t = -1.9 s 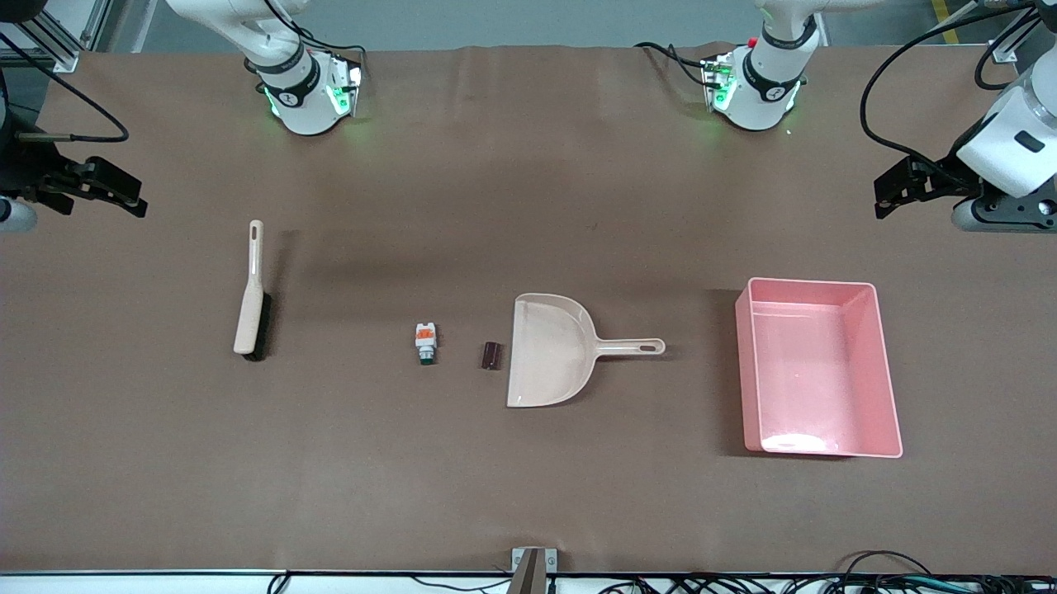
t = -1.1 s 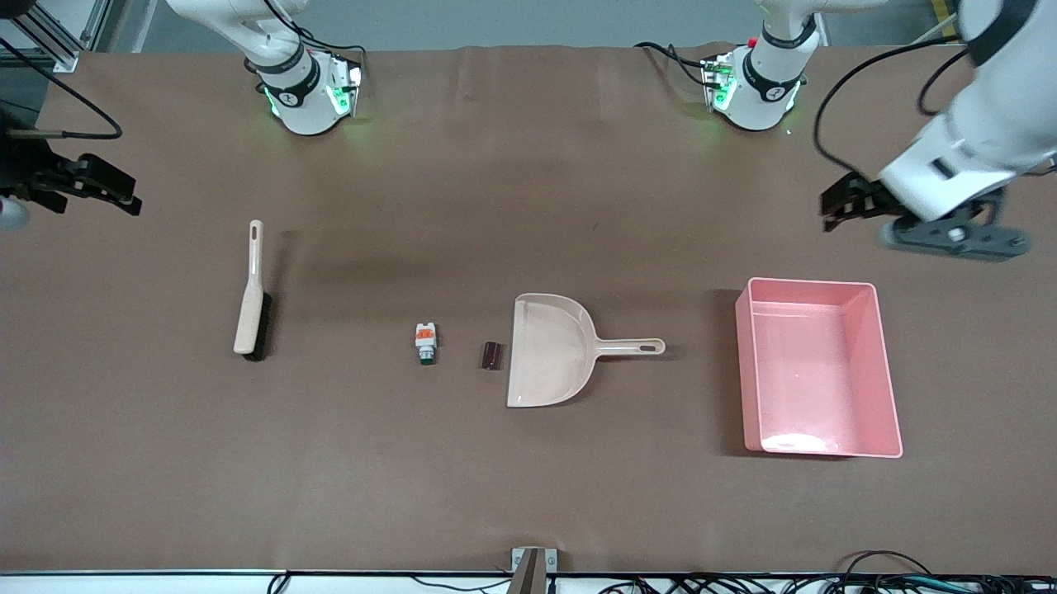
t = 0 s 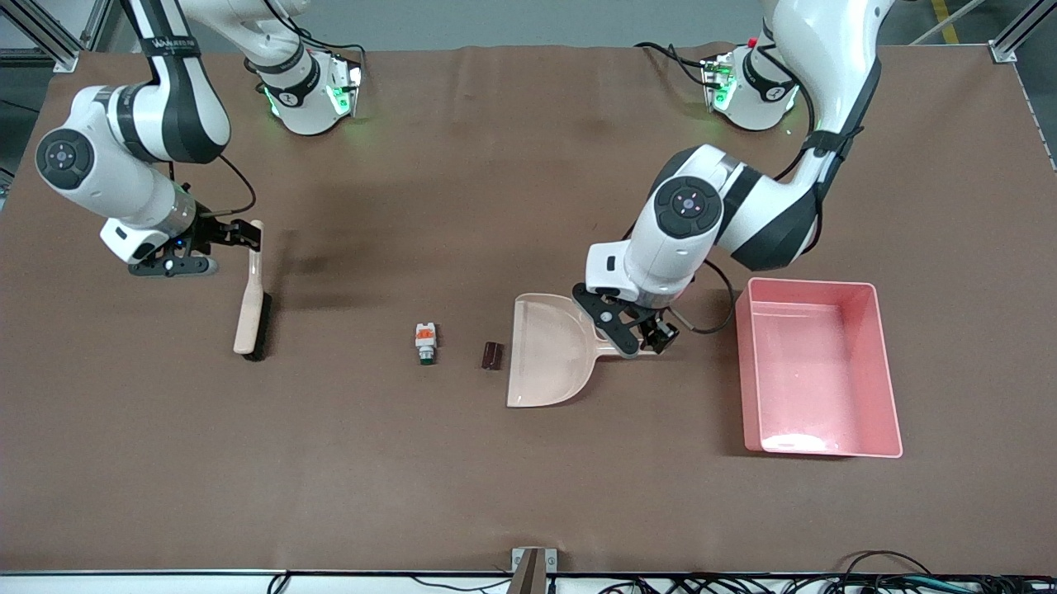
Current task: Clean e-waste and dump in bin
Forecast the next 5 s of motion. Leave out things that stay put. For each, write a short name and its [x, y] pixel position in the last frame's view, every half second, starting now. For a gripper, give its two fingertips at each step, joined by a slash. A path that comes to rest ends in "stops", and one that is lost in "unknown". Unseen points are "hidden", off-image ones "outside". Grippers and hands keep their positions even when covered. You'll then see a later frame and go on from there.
beige hand brush: [253, 302] [253, 302] [253, 302] [253, 302] [253, 302] [253, 302] [253, 302] [259, 302] [277, 306] [302, 313] [355, 318]
robot's left gripper: [612, 309]/[644, 343] [609, 322]/[620, 359] [609, 329]/[611, 363] [608, 333]/[608, 364] [606, 336]/[605, 363] [604, 340]/[604, 359] [604, 342]/[604, 357] [605, 343]/[605, 358] [604, 343]/[605, 358] [603, 337]/[603, 352] [598, 333]/[598, 348]
robot's right gripper: [210, 250]/[256, 247] [214, 243]/[257, 238] [226, 253]/[267, 249] [234, 259]/[267, 255] [232, 265]/[263, 261] [246, 265]/[272, 262] [250, 265]/[269, 263] [253, 265]/[264, 264] [253, 266]/[265, 266] [297, 271]/[308, 270] [361, 274]/[372, 275]

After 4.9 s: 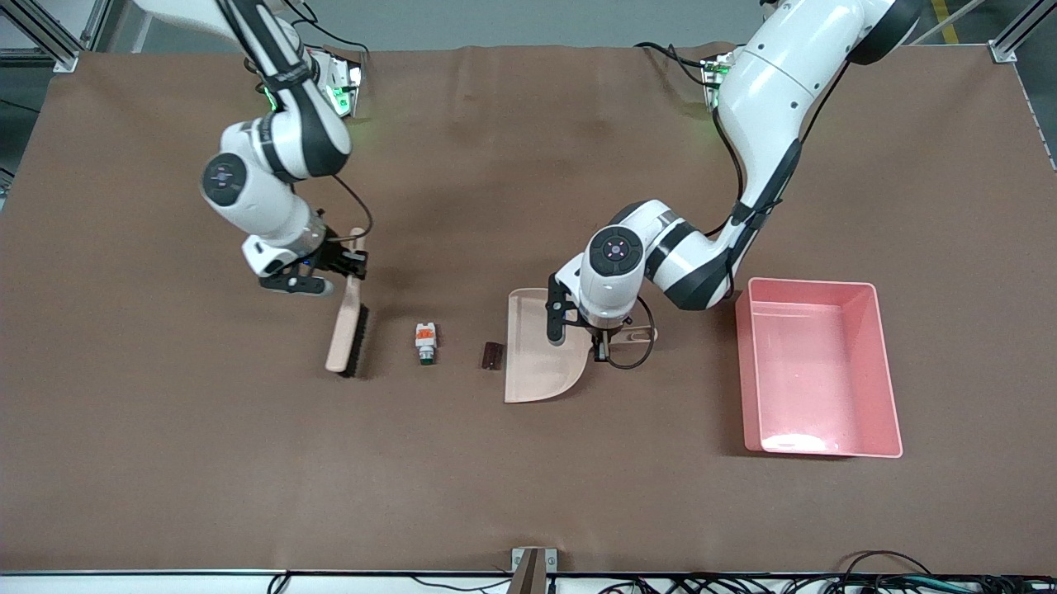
beige hand brush: [350, 317] [384, 326] [406, 327] [427, 327] [449, 327] [473, 324] [493, 318] [501, 312] [490, 307] [413, 308] [334, 304]
beige dustpan: [553, 343] [553, 342] [550, 342] [547, 342] [544, 342] [541, 342] [540, 342] [540, 345] [539, 355] [536, 368] [551, 387]
white and orange push-button switch: [426, 342] [426, 342] [437, 343] [449, 345] [465, 347] [487, 349] [504, 349] [513, 351] [511, 361] [508, 374] [522, 393]
dark brown capacitor: [491, 355] [491, 355] [491, 355] [491, 355] [492, 355] [503, 359] [528, 367] [544, 370] [527, 371] [540, 389] [554, 406]
robot's left gripper: [598, 333]/[599, 349] [597, 333]/[597, 348] [598, 336]/[598, 351] [594, 336]/[594, 351] [591, 335]/[590, 350] [587, 335]/[587, 350] [587, 335]/[587, 350] [587, 336]/[587, 350] [585, 347]/[586, 362] [578, 350]/[580, 365] [601, 372]/[604, 388]
robot's right gripper: [350, 274]/[362, 275] [385, 284]/[397, 285] [400, 281]/[412, 282] [416, 283]/[428, 284] [454, 287]/[465, 288] [474, 283]/[486, 284] [497, 277]/[509, 279] [514, 271]/[524, 274] [501, 264]/[513, 267] [428, 270]/[440, 273] [341, 259]/[353, 262]

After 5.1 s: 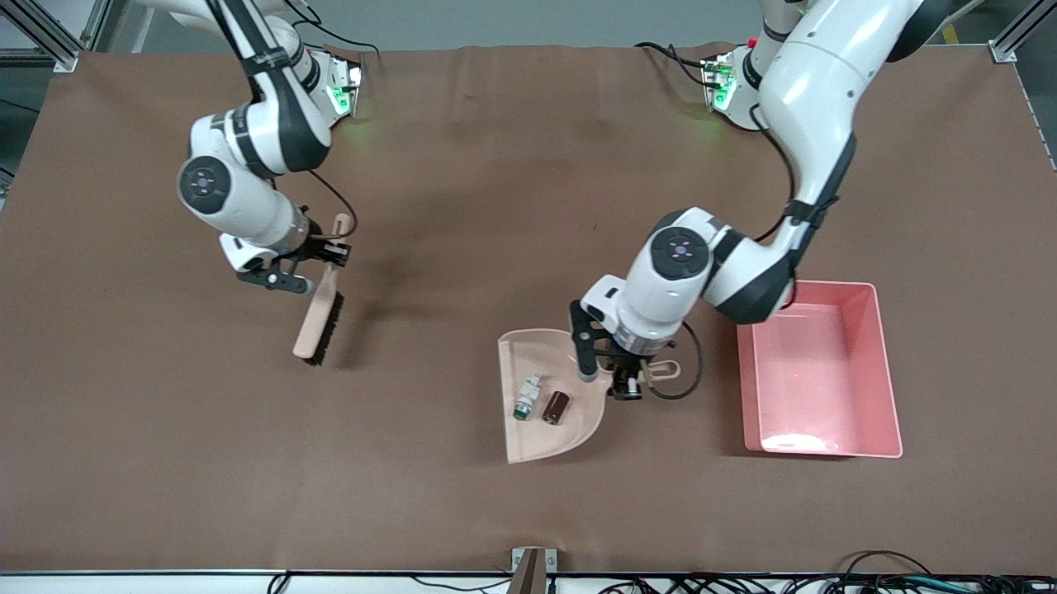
beige hand brush: [324, 304] [283, 297] [261, 292] [266, 287] stops
beige dustpan: [557, 391] [647, 407] [722, 413] [778, 398] [846, 378] [902, 363] [931, 368] [932, 375] [891, 388] [774, 395] [659, 373]
white and orange push-button switch: [527, 398] [620, 410] [695, 415] [745, 399] [808, 375] [862, 360] [889, 366] [809, 366] [761, 366] hidden hidden
dark brown capacitor: [555, 408] [667, 424] [752, 431] [784, 412] [827, 386] [888, 378] [905, 378] [835, 380] [793, 381] hidden [768, 403]
robot's left gripper: [608, 374]/[611, 391] [706, 387]/[713, 405] [776, 380]/[786, 399] [826, 371]/[835, 390] [908, 360]/[915, 380] [972, 350]/[978, 369] [1007, 359]/[1011, 379] [1009, 368]/[1012, 388] [984, 373]/[990, 393] [830, 374]/[837, 393] [711, 353]/[715, 370]
robot's right gripper: [331, 259]/[343, 261] [285, 253]/[296, 254] [263, 251]/[274, 252] [266, 247]/[277, 248] [260, 246]/[283, 248] [229, 249]/[269, 255] [194, 251]/[239, 256] [96, 249]/[153, 257] [14, 259]/[81, 267] outside/[61, 248] [46, 224]/[116, 227]

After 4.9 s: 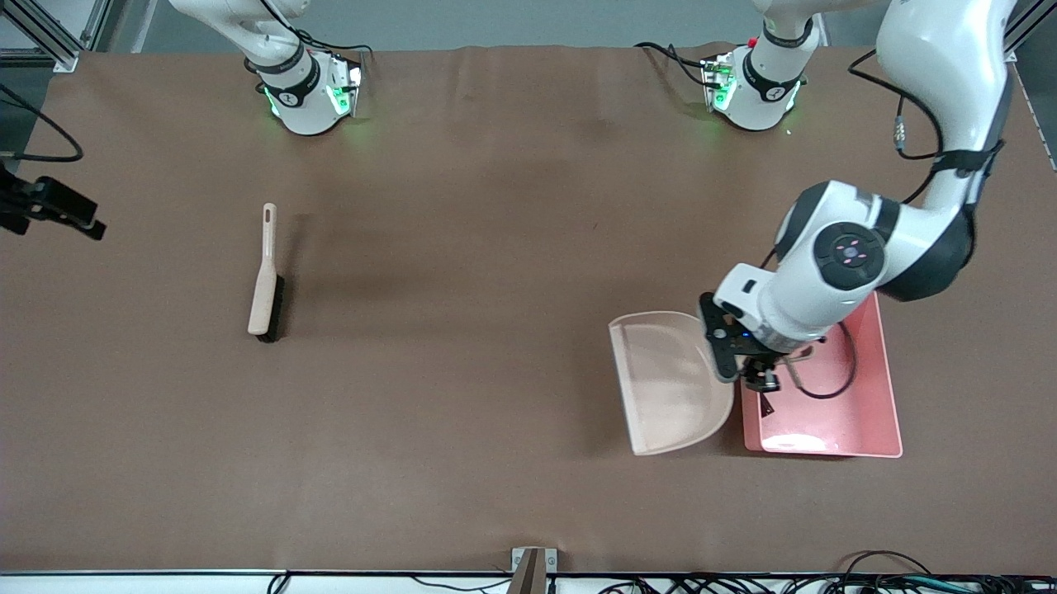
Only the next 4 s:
beige dustpan: [680, 380] [600, 356] [587, 355] stops
robot's left gripper: [735, 357]/[741, 375] [646, 340]/[649, 357] [630, 342]/[631, 357] [626, 346]/[627, 361] [628, 344]/[633, 373] [667, 324]/[705, 363] [801, 290]/[865, 317] [885, 238]/[957, 250] [887, 208]/[957, 207]

